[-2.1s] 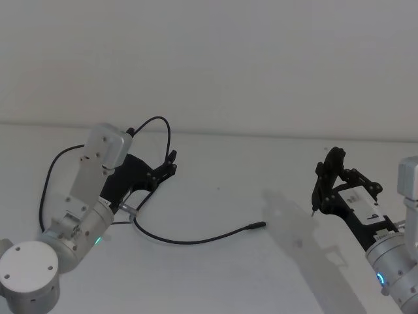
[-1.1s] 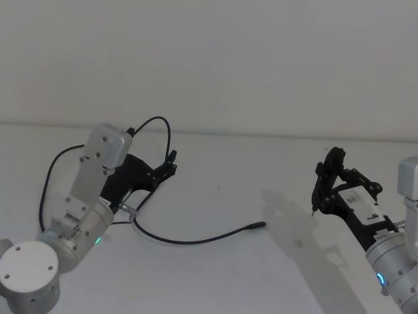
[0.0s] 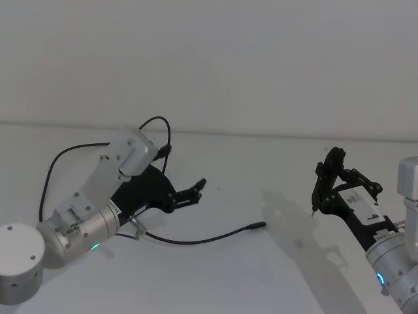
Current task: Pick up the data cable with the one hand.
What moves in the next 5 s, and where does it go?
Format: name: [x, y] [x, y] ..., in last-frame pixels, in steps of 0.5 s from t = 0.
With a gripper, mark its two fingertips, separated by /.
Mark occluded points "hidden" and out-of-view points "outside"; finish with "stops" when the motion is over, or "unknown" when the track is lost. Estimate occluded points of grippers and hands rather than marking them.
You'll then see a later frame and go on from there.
black test pen: [327, 178] [327, 178] [327, 178] [327, 178] [327, 178] [327, 178] [327, 178] [327, 178] [327, 178] [327, 178] [318, 172]
left gripper: [170, 147]/[205, 180] [192, 179]/[218, 218] [205, 199]/[225, 240] [209, 205]/[228, 242] [210, 208]/[230, 243] [208, 209]/[229, 243] [207, 210]/[228, 242] [208, 211]/[226, 240] [211, 217]/[221, 233] [213, 223]/[216, 227] [214, 217]/[217, 221]
right gripper: [319, 167]/[335, 165] [319, 167]/[335, 165] [319, 167]/[335, 165] [319, 167]/[335, 165] [319, 167]/[335, 165] [319, 167]/[335, 165] [319, 167]/[335, 165] [319, 167]/[335, 165] [319, 167]/[335, 165] [319, 167]/[335, 165] [310, 161]/[326, 159]

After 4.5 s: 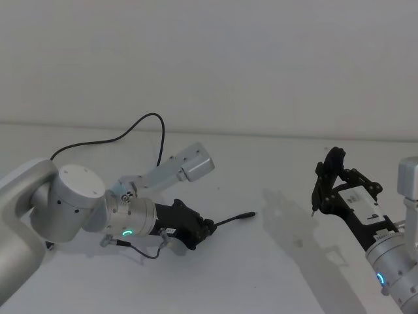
black test pen: [327, 178] [318, 172] [309, 166] [301, 160] [300, 153] [301, 151] [301, 150] [298, 149] [295, 151] [293, 154] [292, 154]
left gripper: [213, 223]/[216, 227] [214, 217]/[217, 221] [216, 211]/[218, 216] [215, 205]/[217, 210] [215, 202]/[216, 207] stops
right gripper: [319, 167]/[335, 165] [310, 161]/[326, 159] [301, 154]/[318, 153] [295, 147]/[311, 147] [294, 140]/[311, 141] [296, 137]/[312, 138] [296, 137]/[311, 138] [292, 136]/[308, 136] [288, 137]/[304, 138] [285, 139]/[302, 140] [285, 139]/[301, 140]

